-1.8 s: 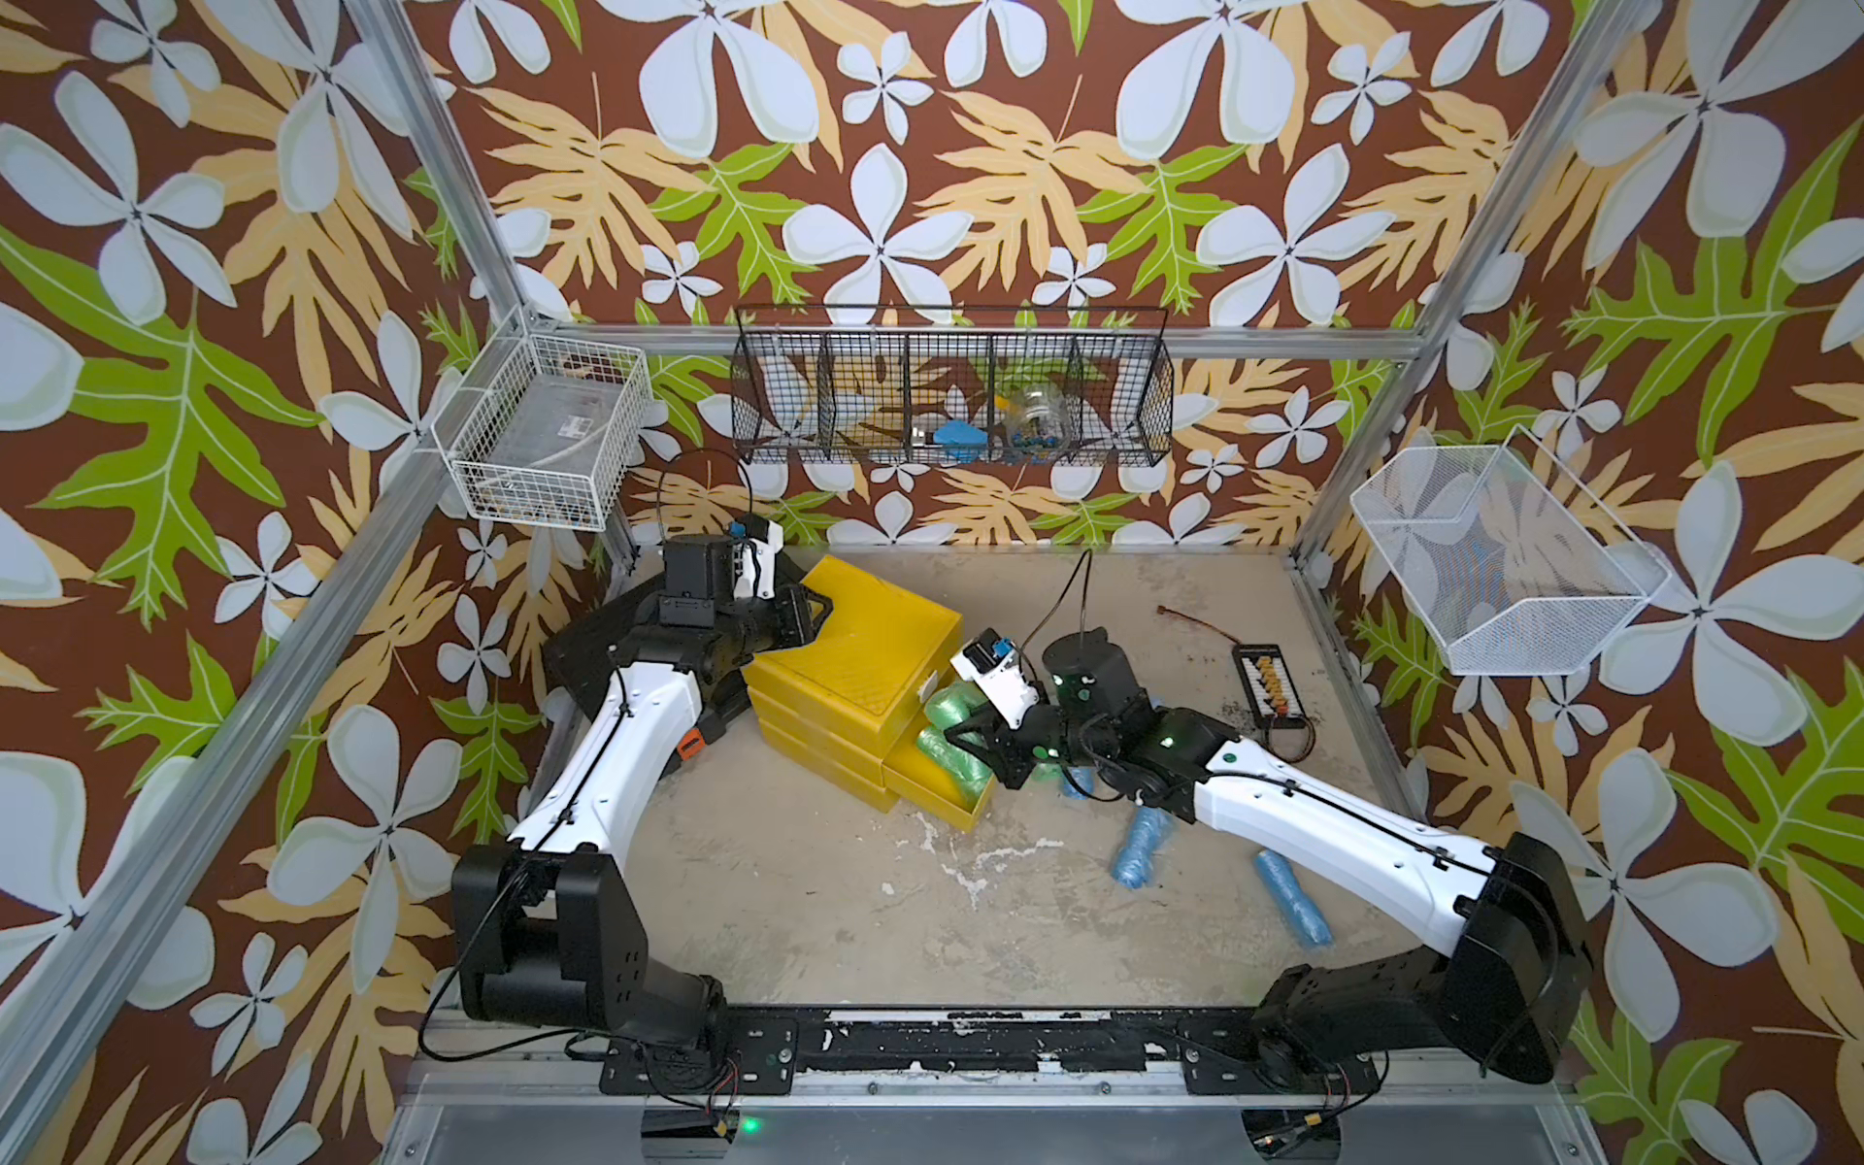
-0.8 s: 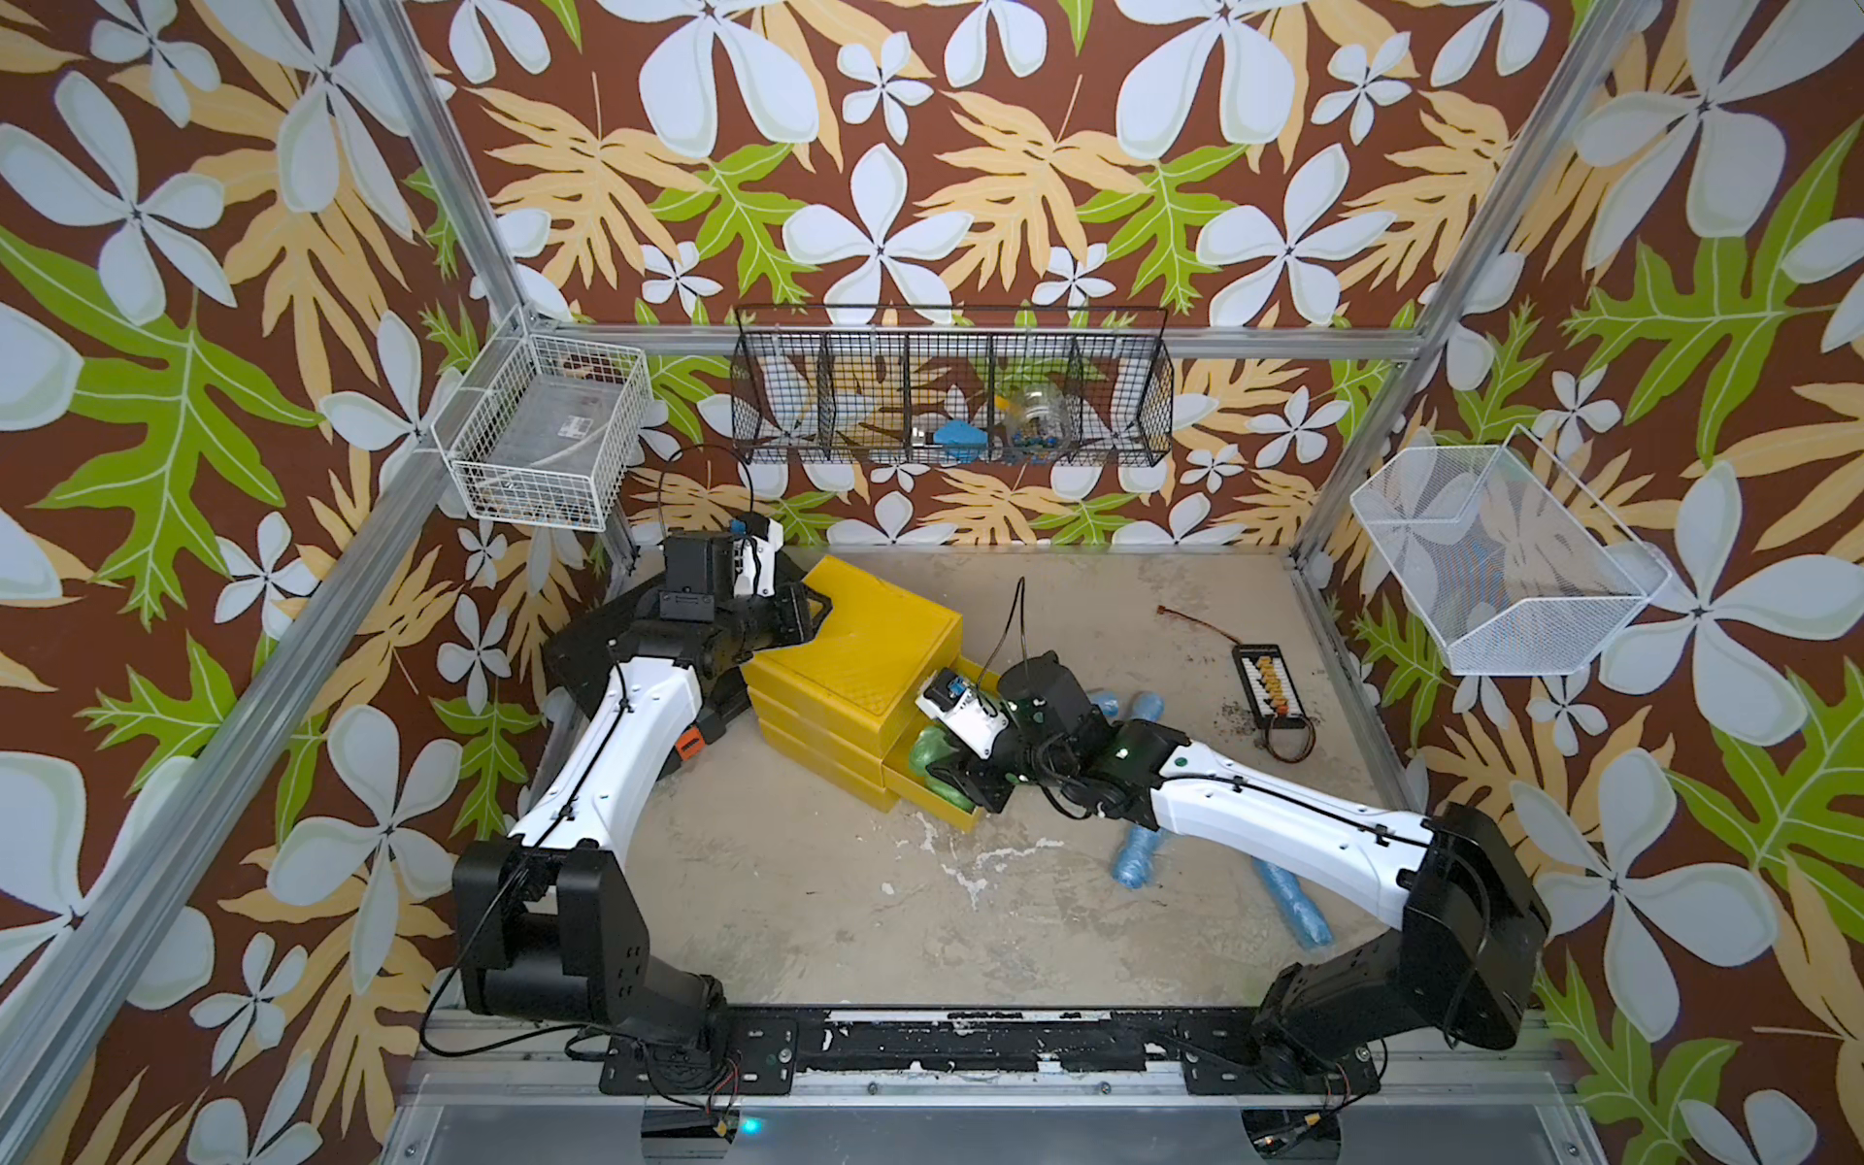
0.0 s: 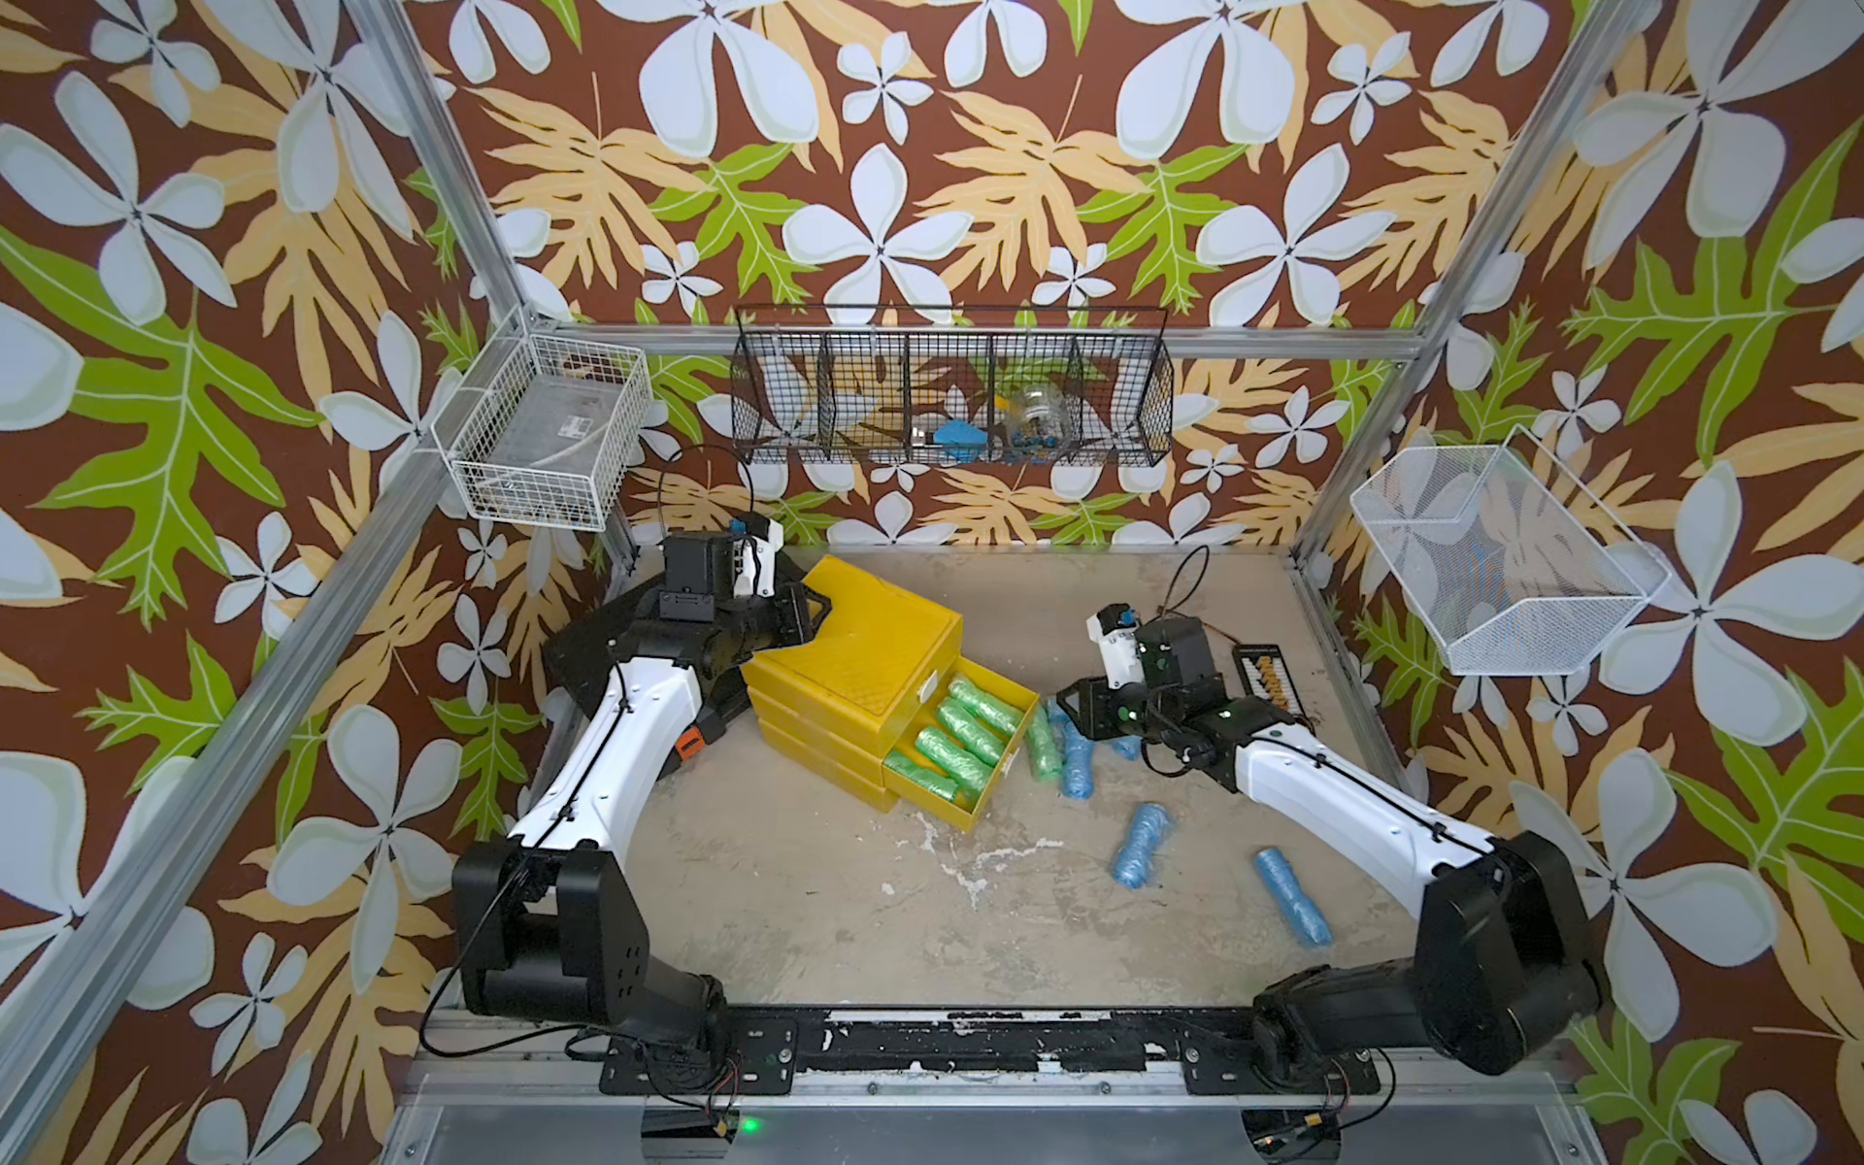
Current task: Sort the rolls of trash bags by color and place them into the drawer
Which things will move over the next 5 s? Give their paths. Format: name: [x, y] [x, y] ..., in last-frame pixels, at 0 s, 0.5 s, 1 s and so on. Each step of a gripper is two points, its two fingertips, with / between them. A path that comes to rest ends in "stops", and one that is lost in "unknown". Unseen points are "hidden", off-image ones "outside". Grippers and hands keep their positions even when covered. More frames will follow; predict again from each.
green trash bag roll: [1043, 740] [1043, 740] [1049, 739] [1063, 715] [1029, 721] [984, 733] [938, 746] [938, 752] [938, 757] [933, 754] [912, 743]
yellow plastic drawer: [938, 731] [938, 731] [938, 731] [938, 731] [938, 731] [938, 731] [938, 731] [938, 731] [938, 731] [931, 728] [896, 710]
robot's right gripper: [1055, 699]/[1079, 695] [1035, 729]/[1055, 731] [1028, 733]/[1050, 735] [1053, 717]/[1058, 717] [1036, 668]/[1043, 666] [947, 723]/[952, 717] [932, 752]/[938, 745] [928, 744]/[950, 717] [1019, 735]/[1025, 731] [1010, 764]/[1015, 761] [963, 732]/[967, 730]

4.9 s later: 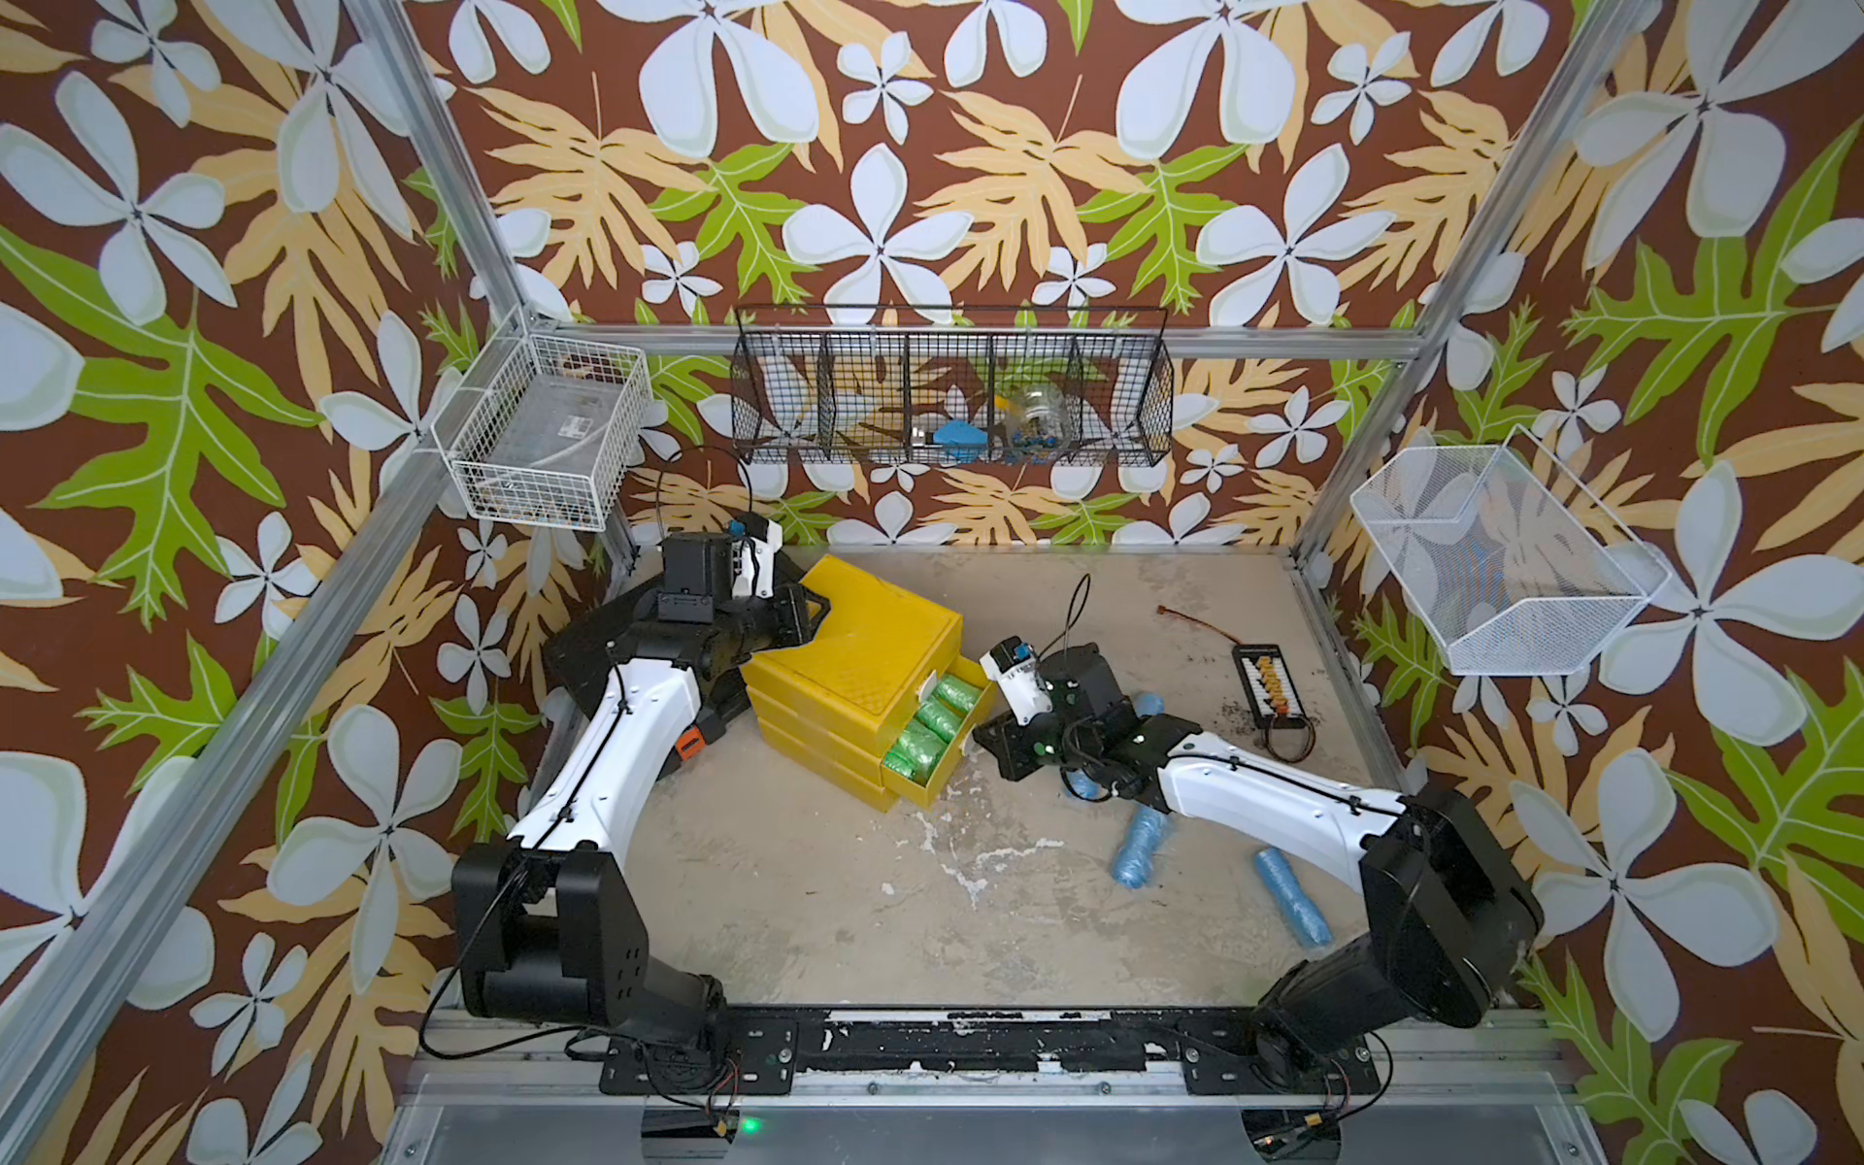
yellow plastic drawer: [903, 714] [866, 697] stops
yellow plastic drawer: [859, 722] [859, 722] [859, 722] [859, 722] [859, 722] [859, 722] [859, 722] [859, 722] [877, 731] [920, 754] [944, 766]
robot's right gripper: [972, 736]/[977, 734] [928, 724]/[932, 723] [934, 742]/[949, 741] [926, 746]/[945, 748] [918, 744]/[937, 748] [934, 769]/[950, 773] [924, 741]/[943, 747] [919, 743]/[938, 751] [939, 755]/[950, 760] [986, 783]/[998, 788] [1010, 794]/[1022, 798]

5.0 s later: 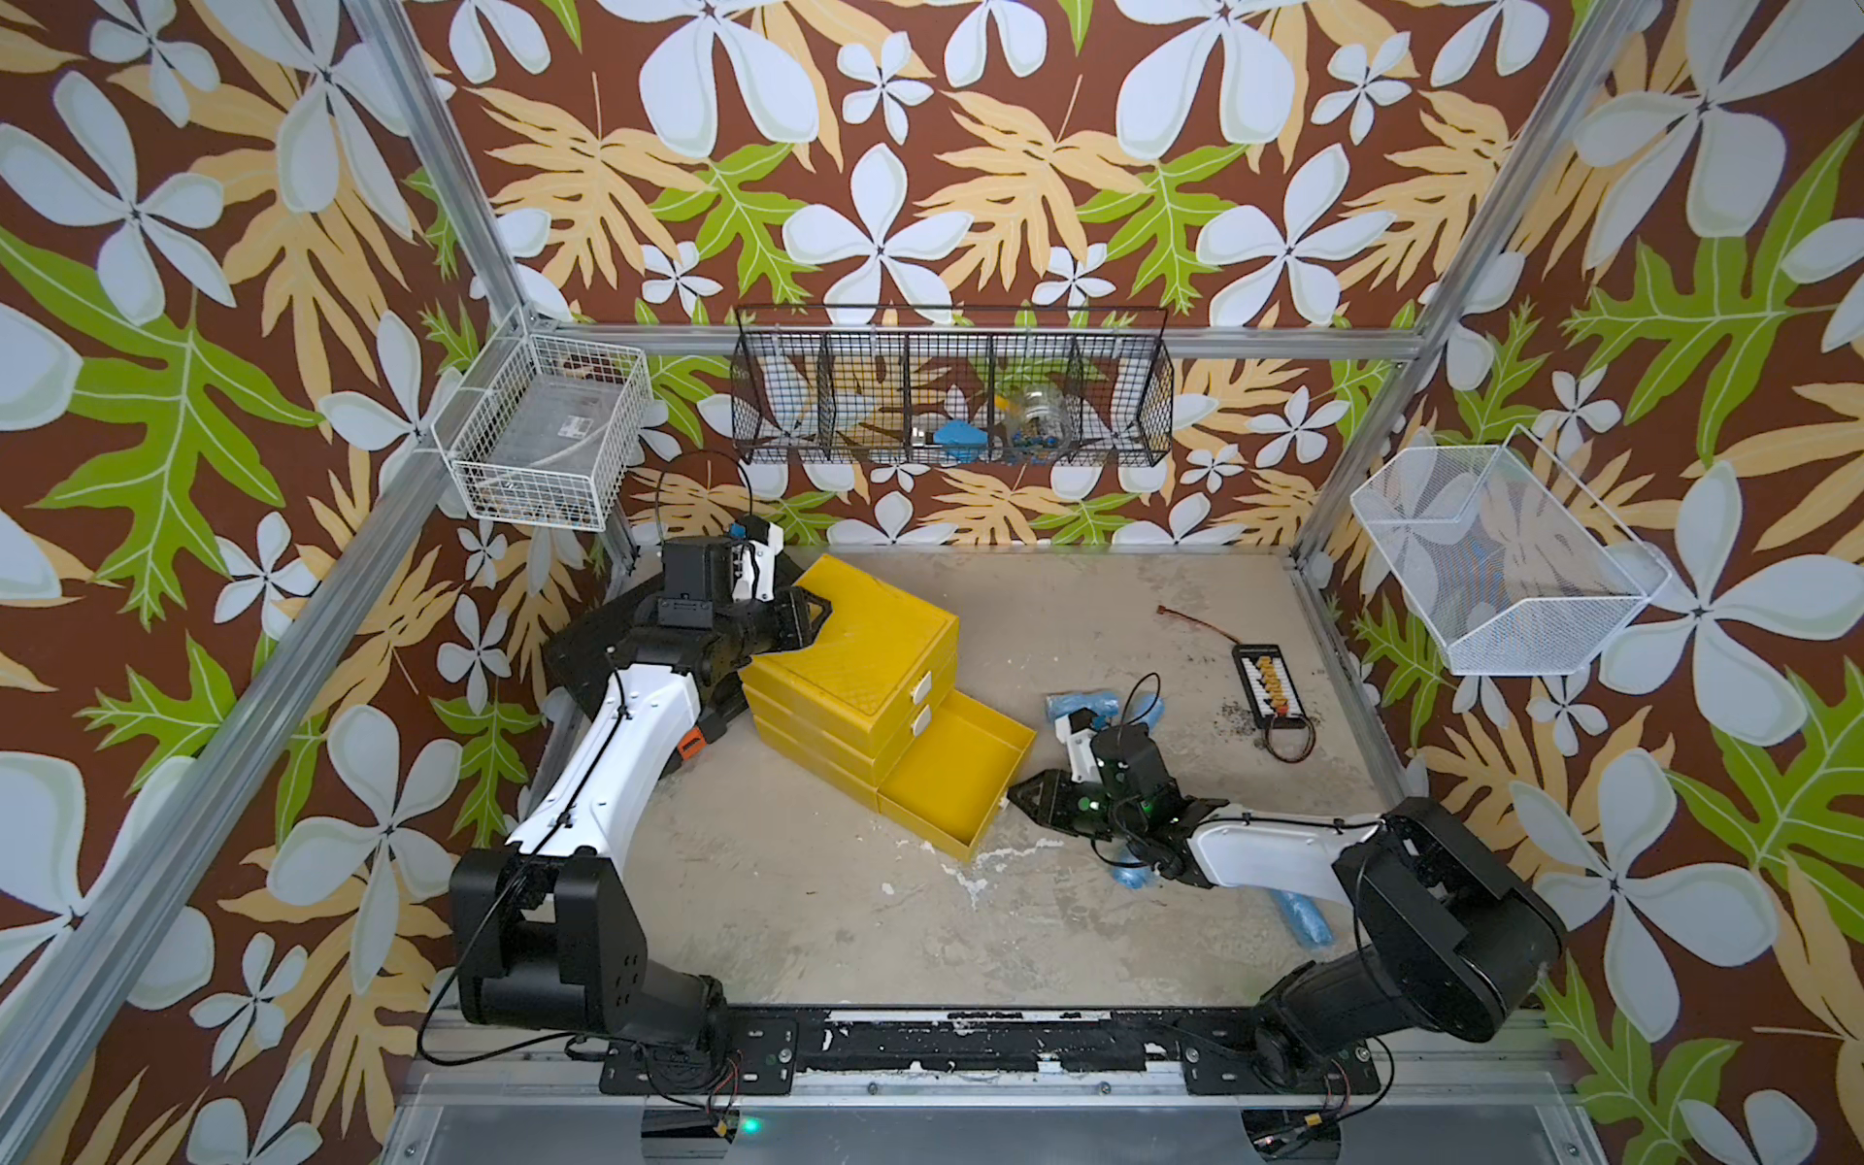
blue trash bag roll: [1139, 842] [1139, 842] [1139, 842] [1145, 842] [1147, 844] [1142, 836] [1100, 800] [1010, 765] [955, 776] [941, 787] [938, 789]
robot's right gripper: [1010, 794]/[1022, 798] [1010, 764]/[1034, 768] [1106, 813]/[1143, 822] [1100, 803]/[1138, 813] [1123, 804]/[1162, 815] [1125, 838]/[1158, 848] [1101, 782]/[1113, 783] [979, 750]/[989, 744] [936, 784]/[946, 776] [933, 764]/[957, 749] [1061, 696]/[1090, 697]

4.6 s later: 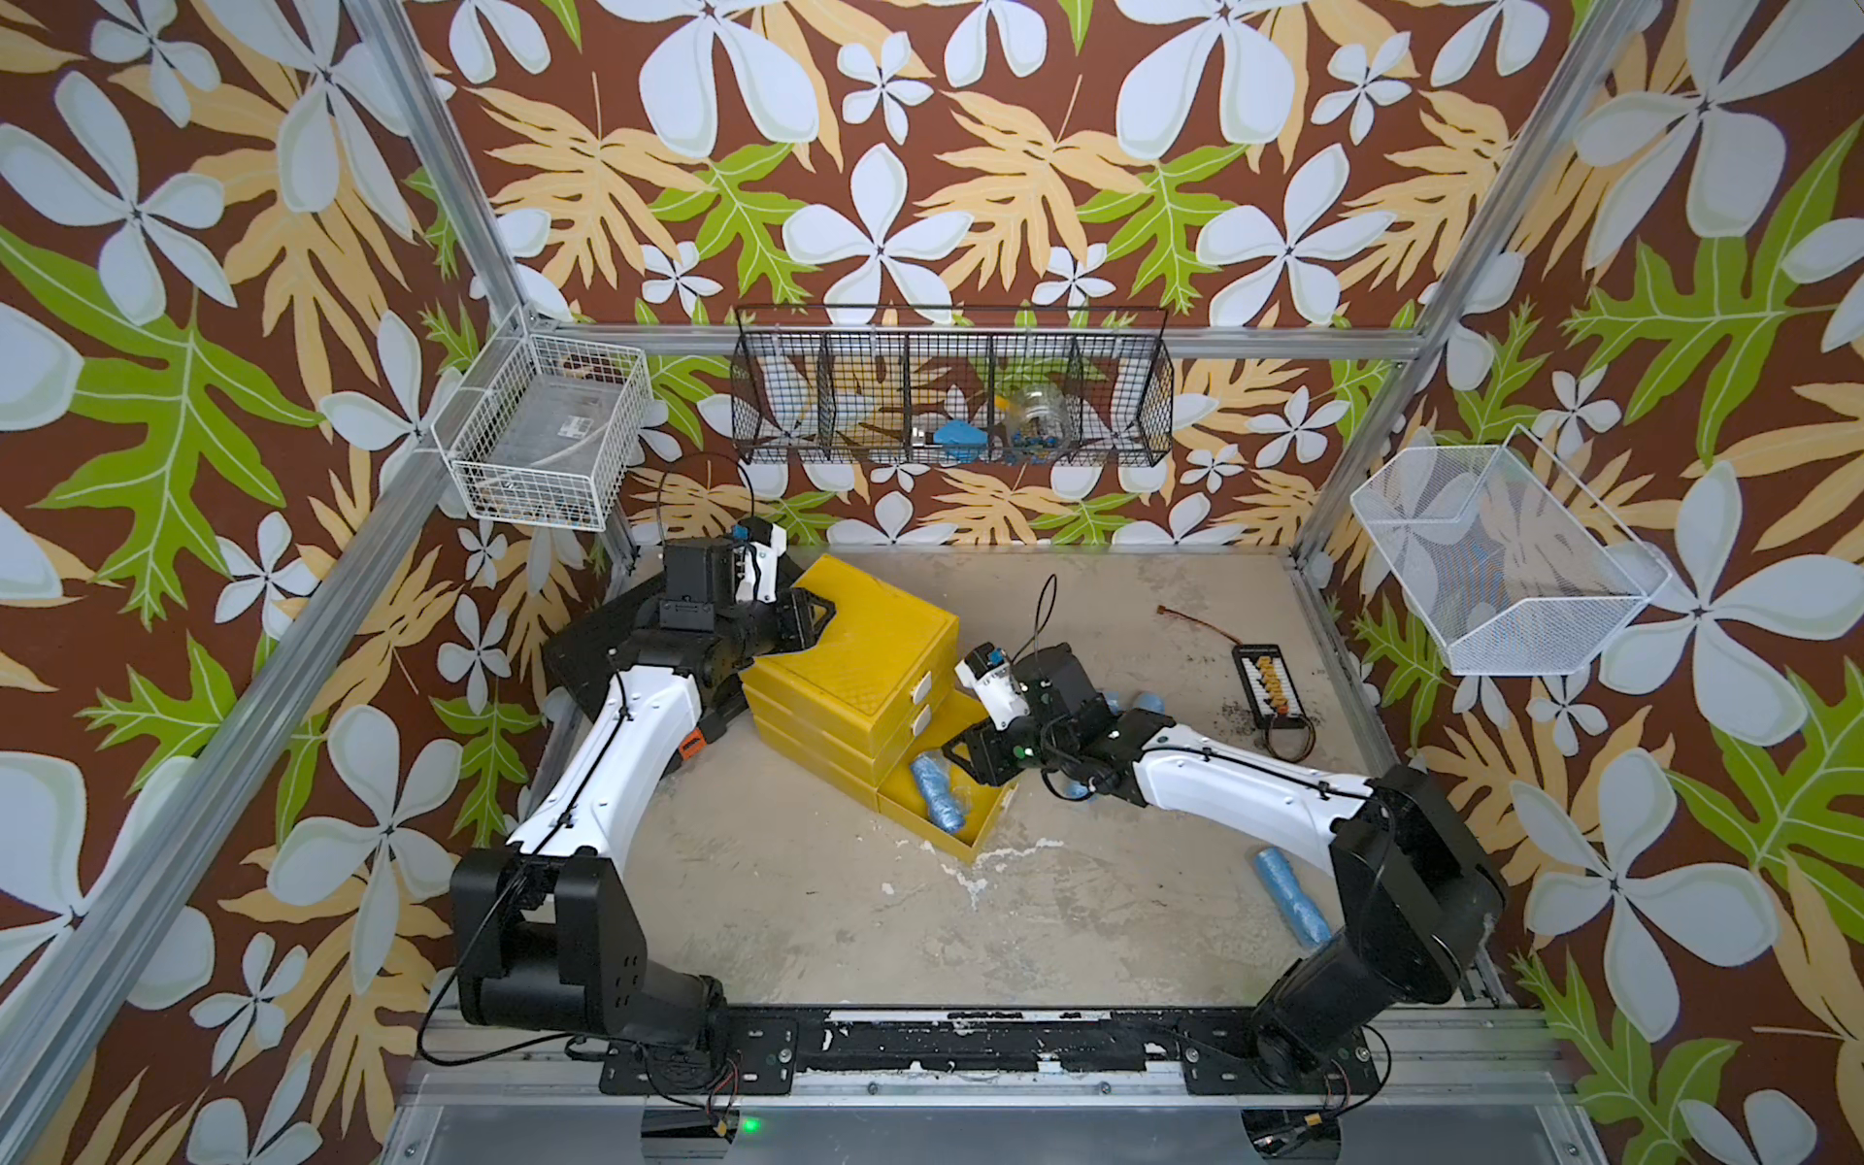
blue trash bag roll: [1136, 725] [1136, 725] [1136, 725] [1142, 728] [1116, 711] [1020, 709] [962, 756] [954, 776] stops
robot's right gripper: [944, 750]/[969, 736] [1089, 696]/[1120, 701] [1129, 713]/[1161, 724] [1130, 717]/[1145, 722] [1116, 700]/[1128, 702] [998, 703]/[1008, 700] [944, 762]/[954, 758] [927, 780]/[952, 768] [964, 738]/[994, 727] [1072, 748]/[1107, 747] [1072, 752]/[1095, 753]

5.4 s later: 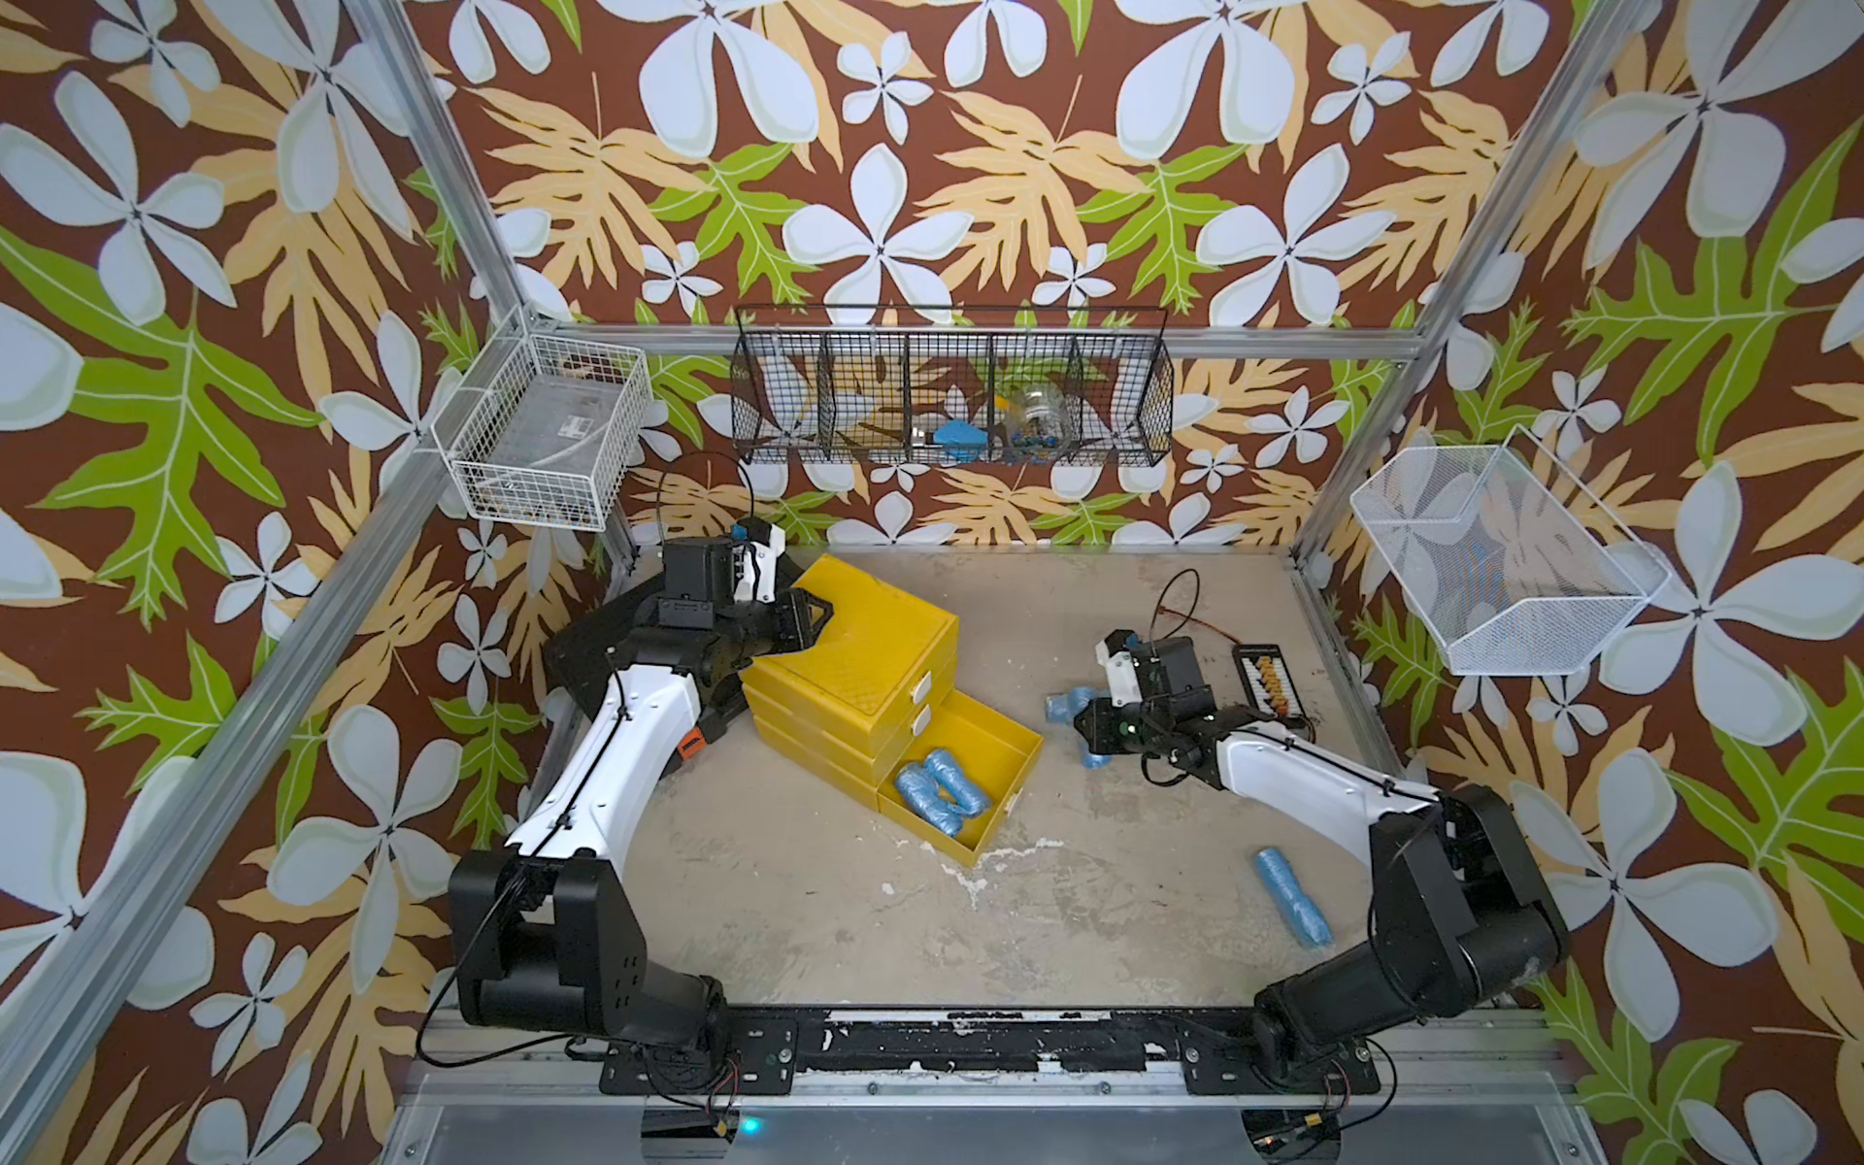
blue trash bag roll: [1092, 731] [999, 719] [970, 751] [984, 757] stops
blue trash bag roll: [1081, 705] hidden [1081, 705] hidden [1081, 705] [1081, 705] [1081, 702] [1078, 697] [1068, 688] [1008, 709] [972, 742]
robot's right gripper: [1074, 722]/[1086, 722] [986, 717]/[997, 712] [953, 752]/[965, 745] [954, 745]/[980, 730] [1036, 678]/[1066, 680] [1071, 703]/[1097, 721] [1061, 697]/[1089, 723] [1068, 689]/[1080, 700] [1066, 679]/[1074, 682] [995, 713]/[1004, 711] [959, 751]/[982, 743]

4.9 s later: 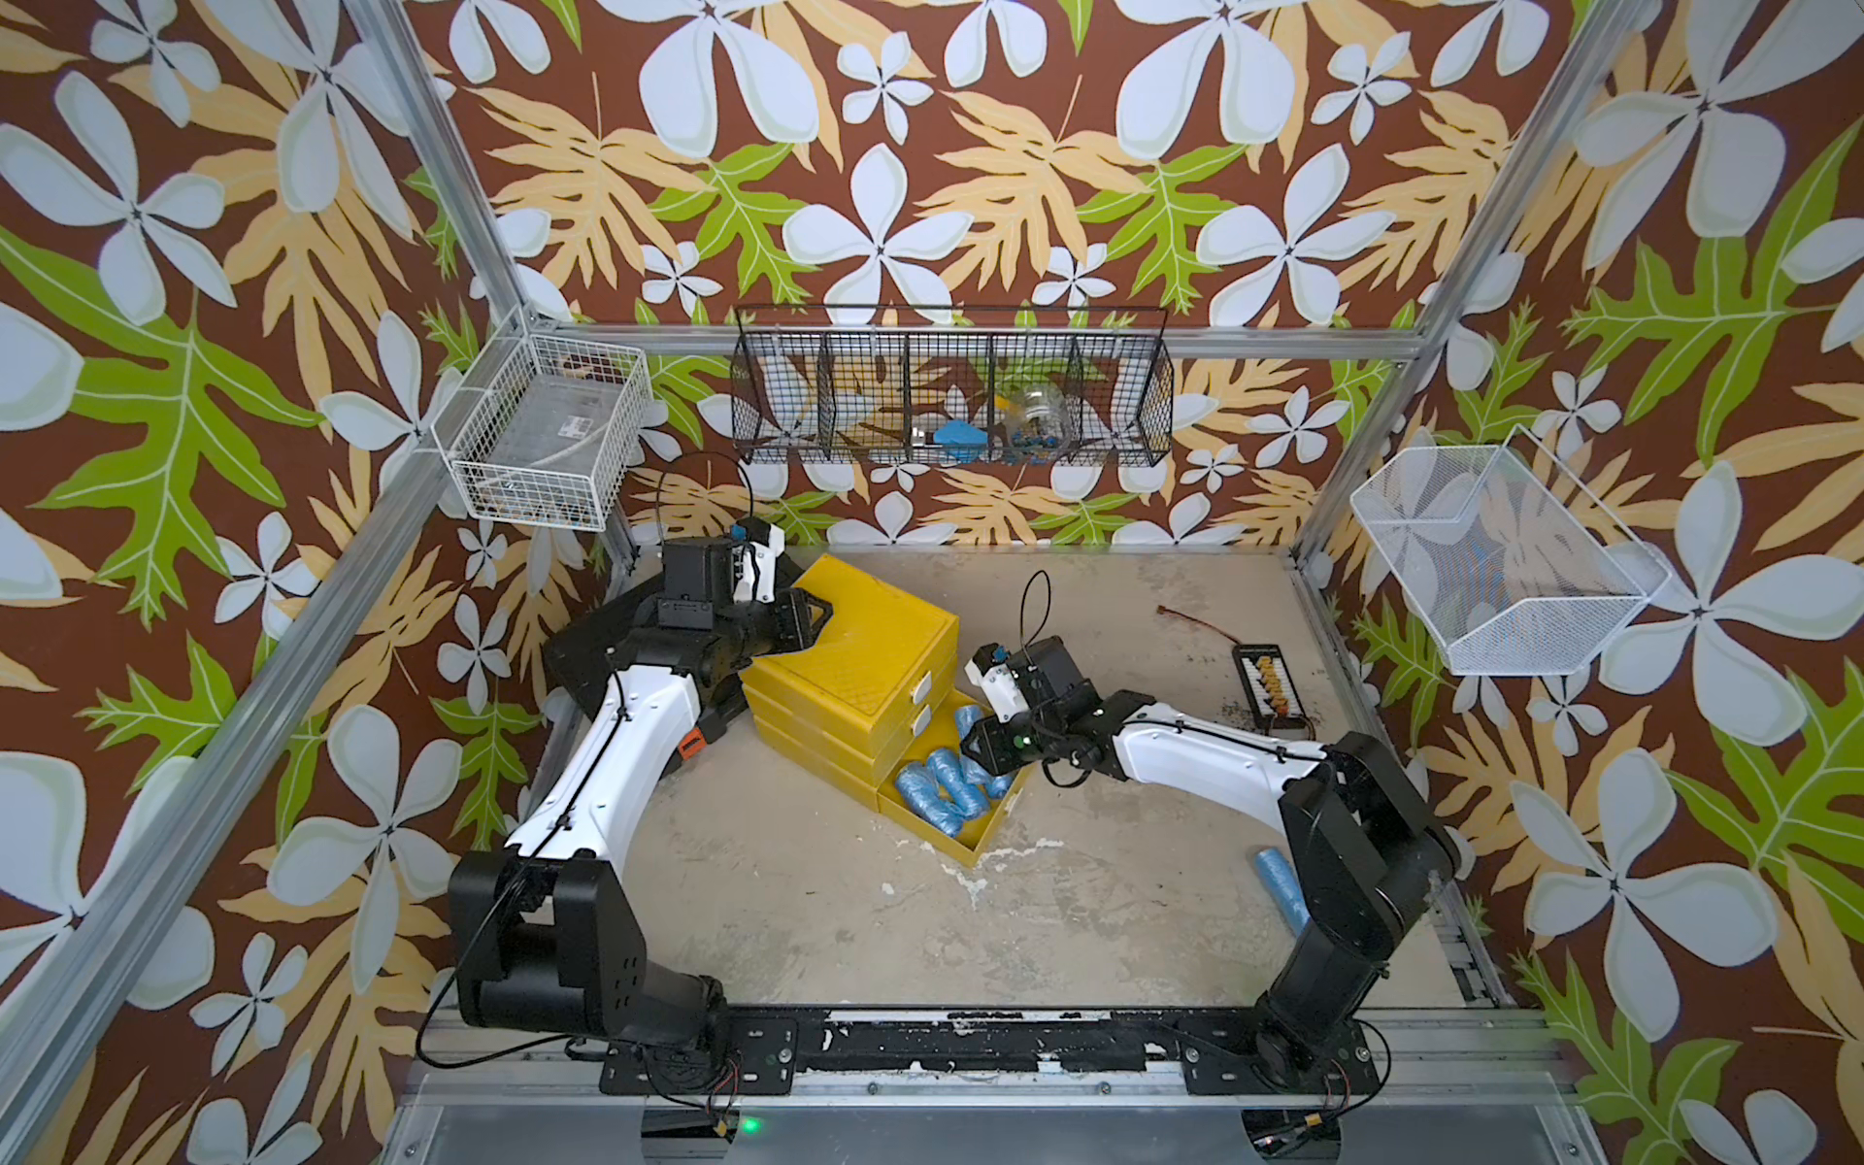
blue trash bag roll: [1293, 894] [1293, 894] [1293, 894] [1293, 894] [1293, 894] [1293, 894] [1285, 905] [1269, 913] [1228, 883] [1214, 874] [1212, 877]
robot's right gripper: [961, 748]/[978, 742] [970, 737]/[1003, 725] [1068, 715]/[1107, 712] [1198, 753]/[1254, 778] [1273, 817]/[1333, 863] [1281, 838]/[1338, 891] [1263, 854]/[1310, 907] [1272, 864]/[1280, 872] [1206, 830]/[1211, 835] [1191, 805]/[1219, 826] [1180, 833]/[1211, 851]

